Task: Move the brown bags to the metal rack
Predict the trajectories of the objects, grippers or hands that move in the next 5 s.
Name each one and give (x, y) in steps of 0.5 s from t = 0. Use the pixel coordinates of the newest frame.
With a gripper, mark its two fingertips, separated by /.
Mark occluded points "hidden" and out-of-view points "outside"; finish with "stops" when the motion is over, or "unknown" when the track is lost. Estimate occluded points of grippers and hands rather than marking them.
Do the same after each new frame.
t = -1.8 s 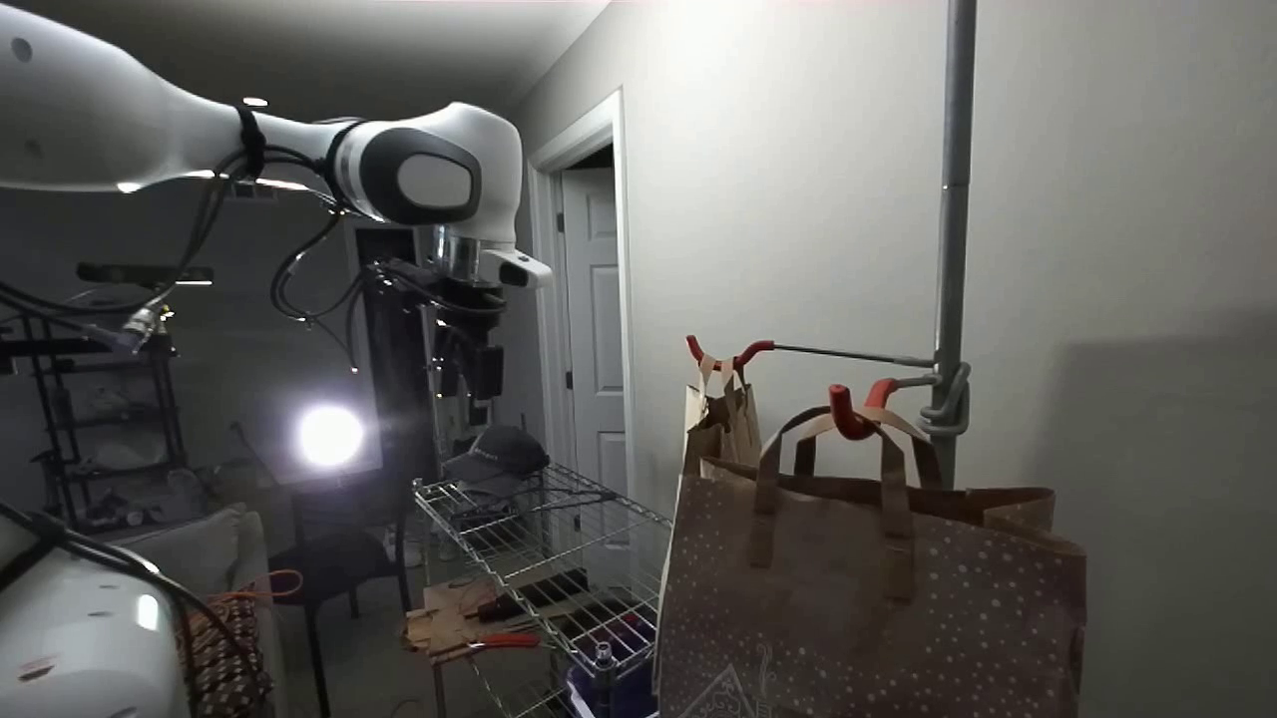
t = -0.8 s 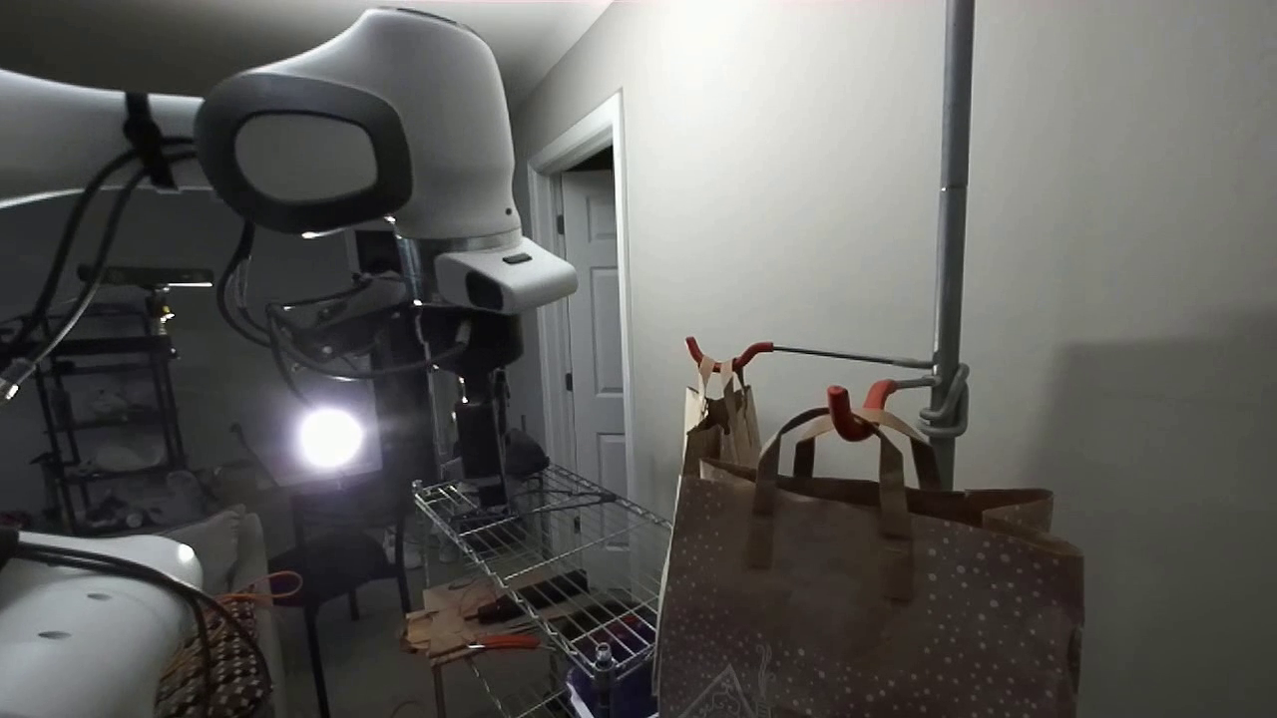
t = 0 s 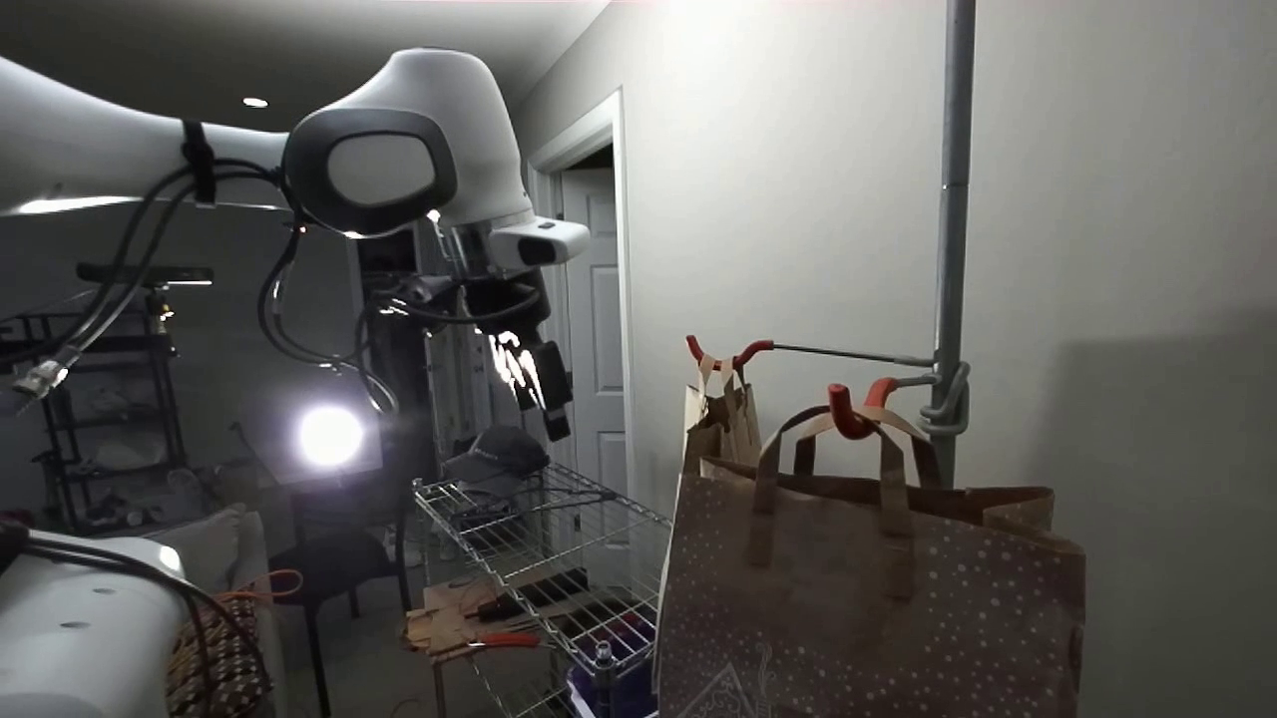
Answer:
brown paper bag with printed jars: (722, 491) (722, 491) (722, 491) (722, 491) (722, 491) (722, 491) (721, 492) (726, 493) (742, 495) (748, 489) (674, 491)
gripper: (558, 438)/(531, 410) (600, 416)/(564, 395) (717, 397)/(656, 396) (722, 378)/(662, 388) (723, 384)/(662, 392) (742, 371)/(682, 384) (756, 373)/(697, 385) (753, 383)/(721, 389) (737, 390)/(732, 390) (722, 366)/(719, 367) (691, 346)/(688, 347)

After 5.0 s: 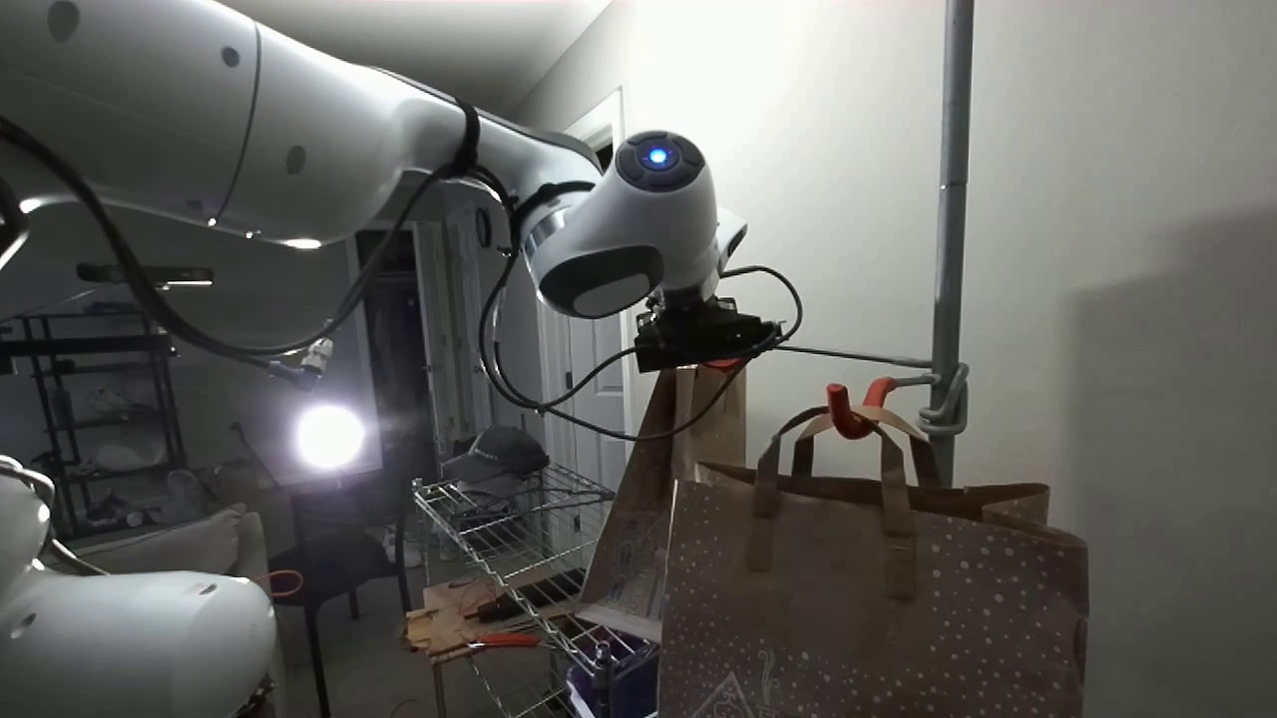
brown paper bag with printed jars: (674, 491) (656, 476) (674, 435) (627, 467) (657, 435) (570, 450) (579, 446) (594, 440) (607, 472) (619, 511) (619, 511)
gripper: (691, 346)/(688, 347) (666, 332)/(663, 332) (631, 310)/(629, 311) (653, 343)/(651, 344) (625, 329)/(623, 329) (604, 349)/(602, 349) (598, 348)/(596, 348) (610, 335)/(608, 336) (610, 337)/(598, 341) (620, 333)/(590, 342) (626, 315)/(588, 332)

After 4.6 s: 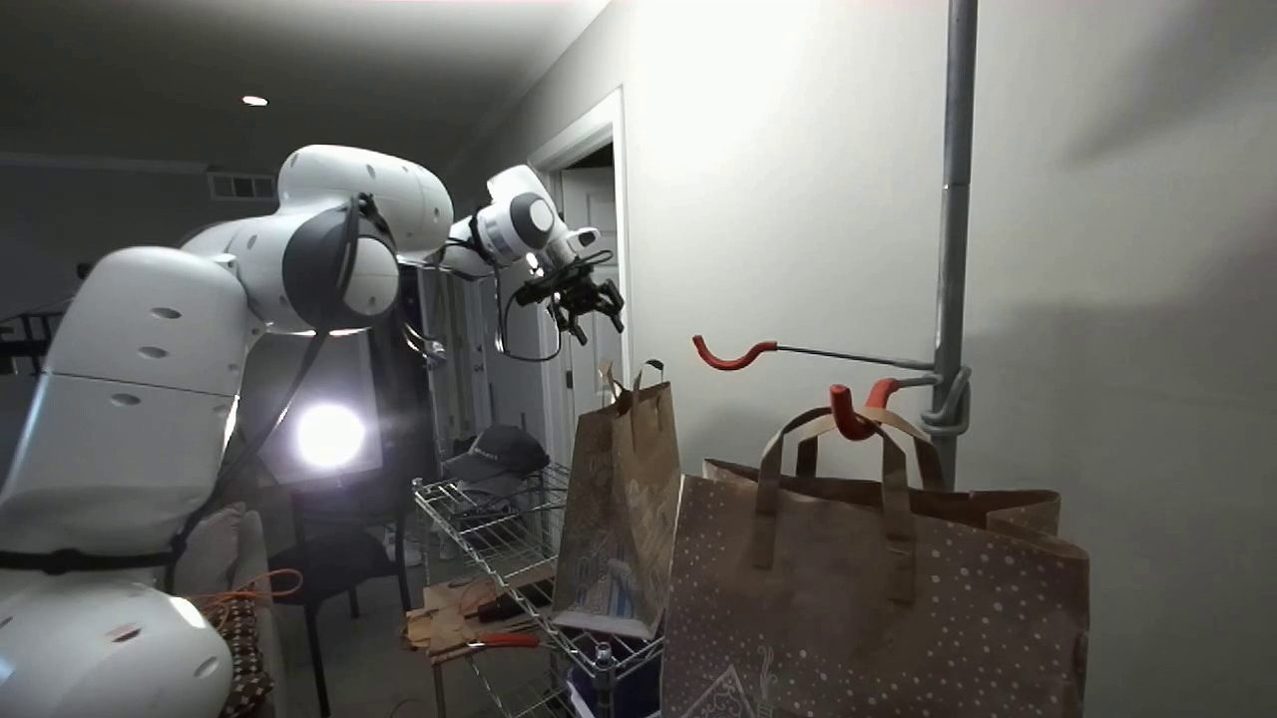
brown paper bag with printed jars: (619, 511) (619, 511) (619, 511) (619, 511) (619, 511) (619, 511) (619, 511) (615, 508) (603, 502) (592, 496) (583, 490)
gripper: (621, 330)/(587, 342) (627, 311)/(588, 330) (622, 271)/(579, 296) (652, 356)/(598, 374) (675, 433)/(617, 446) (683, 427)/(625, 442) (685, 461)/(630, 475) (707, 517)/(655, 537) (722, 540)/(673, 558) (677, 516)/(634, 532) (657, 505)/(615, 523)

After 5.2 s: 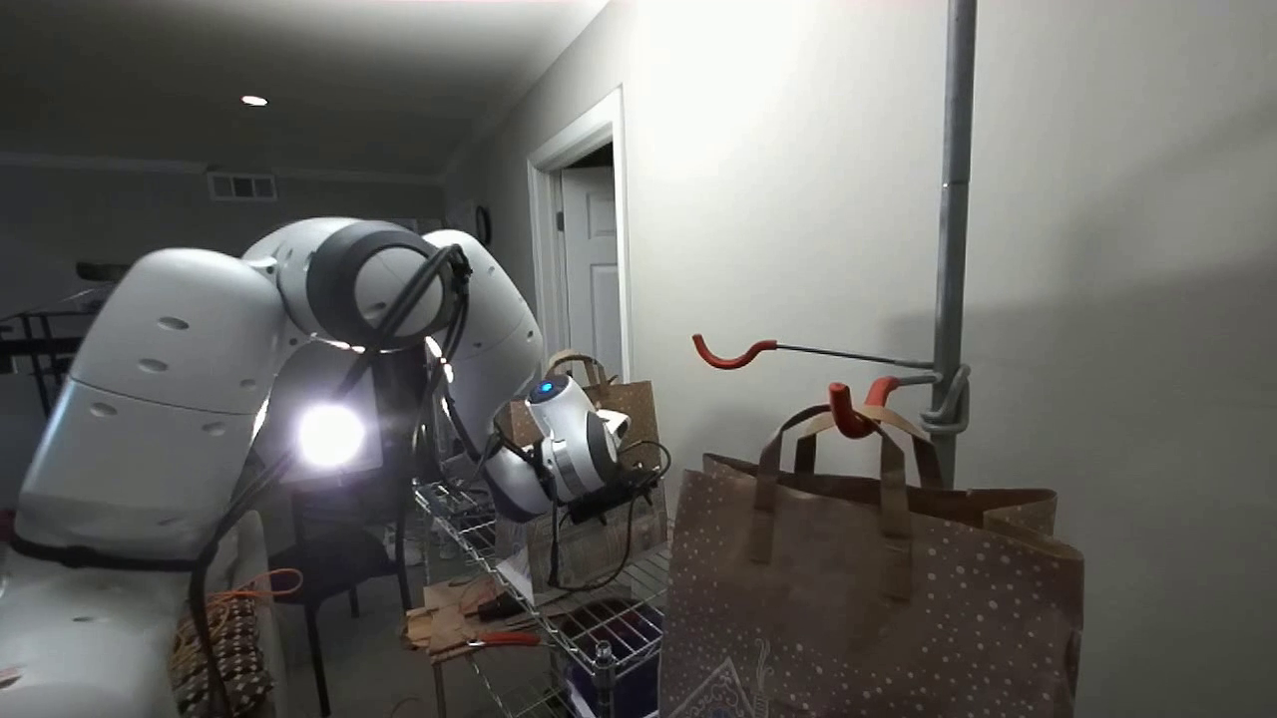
gripper: (647, 503)/(606, 521) (639, 502)/(598, 520) (670, 513)/(627, 533) (649, 516)/(602, 533) (628, 551)/(580, 548) (662, 530)/(621, 509) (689, 488)/(648, 463) (704, 467)/(658, 446) (711, 449)/(659, 442) (722, 435)/(671, 424) (777, 318)/(736, 293)

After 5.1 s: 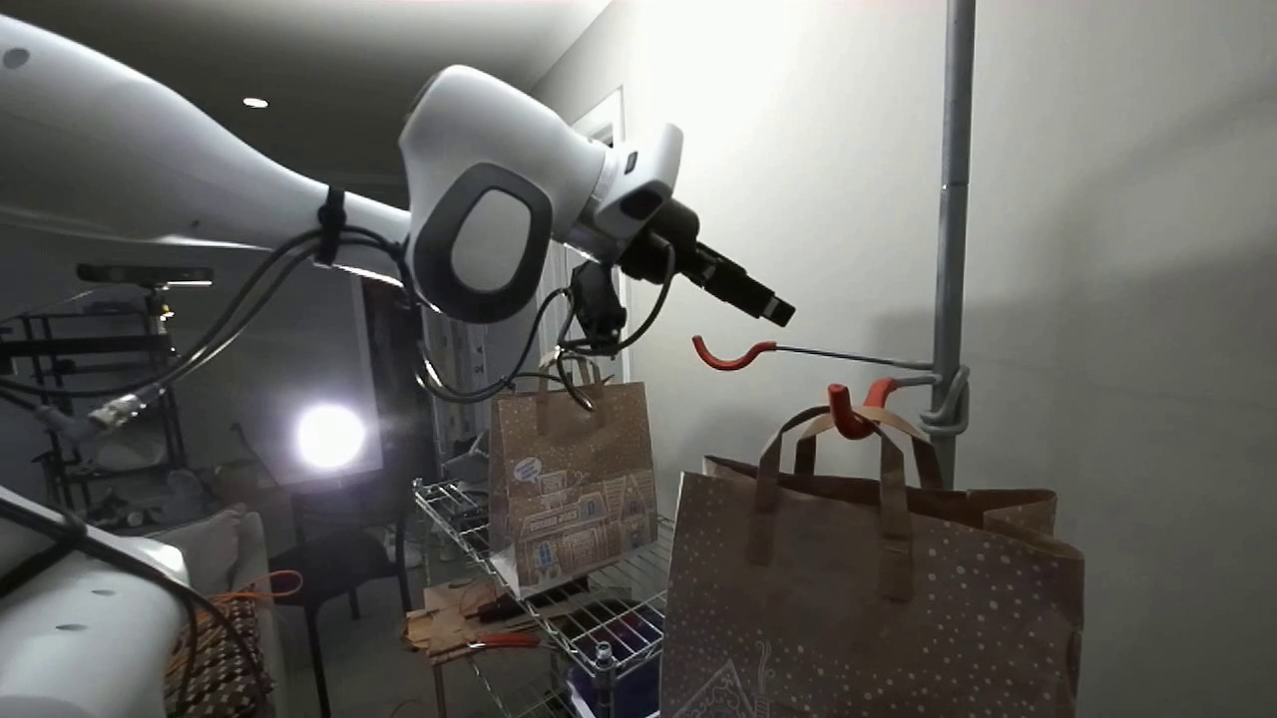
brown paper bag with snowy houses: (872, 622) (872, 622) (872, 622) (872, 622) (872, 622) (872, 622) (872, 622) (871, 623) (881, 626) (863, 604) (826, 578)
gripper: (785, 317)/(746, 290) (822, 404)/(801, 360) (806, 388)/(797, 345) (761, 359)/(760, 324) (775, 424)/(785, 377) (841, 457)/(855, 397) (828, 450)/(845, 395) (829, 444)/(839, 416) (831, 439)/(834, 432) (829, 388)/(829, 387) (796, 342)/(797, 341)

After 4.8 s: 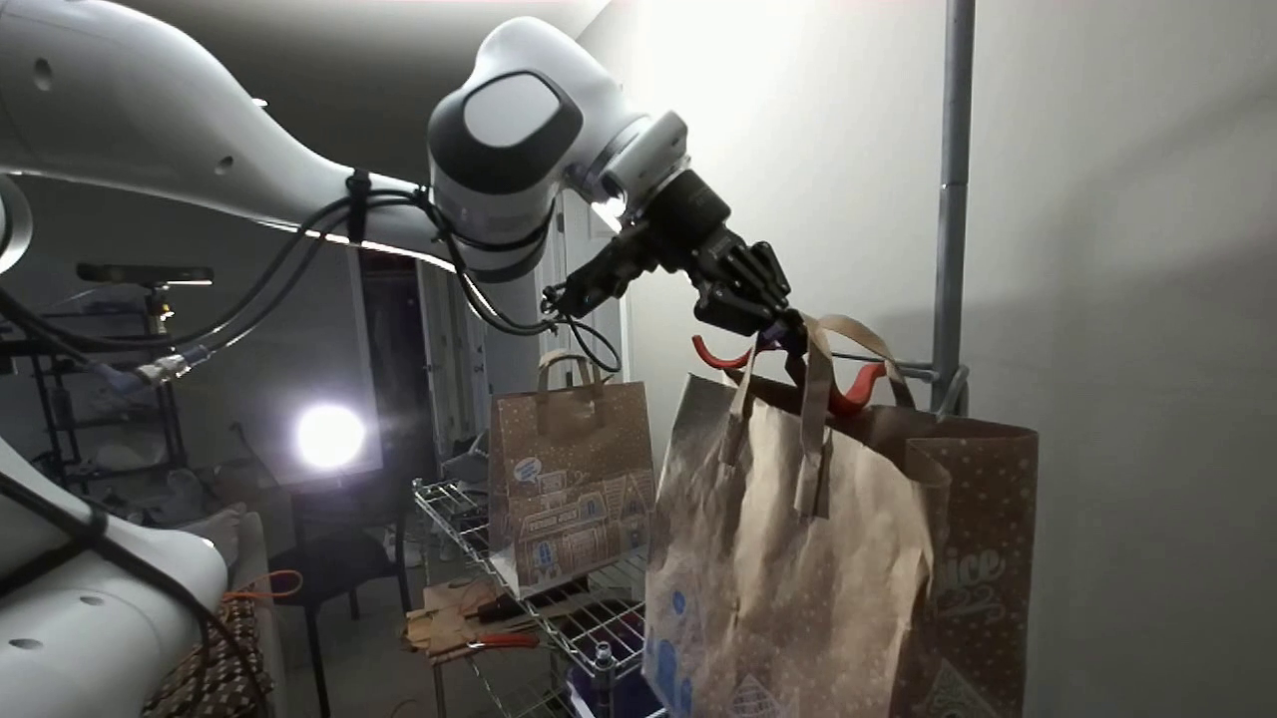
brown paper bag with snowy houses: (836, 576) (810, 581) (776, 585) (731, 586) (680, 554) (639, 504) (592, 517) (554, 526) (570, 502) (603, 481) (599, 496)
gripper: (807, 350)/(808, 349) (786, 347)/(787, 346) (742, 381)/(742, 380) (692, 383)/(693, 382) (656, 359)/(656, 358) (611, 339)/(611, 338) (570, 367)/(569, 366) (527, 381)/(527, 381) (534, 368)/(533, 367) (571, 354)/(570, 354) (577, 365)/(567, 365)

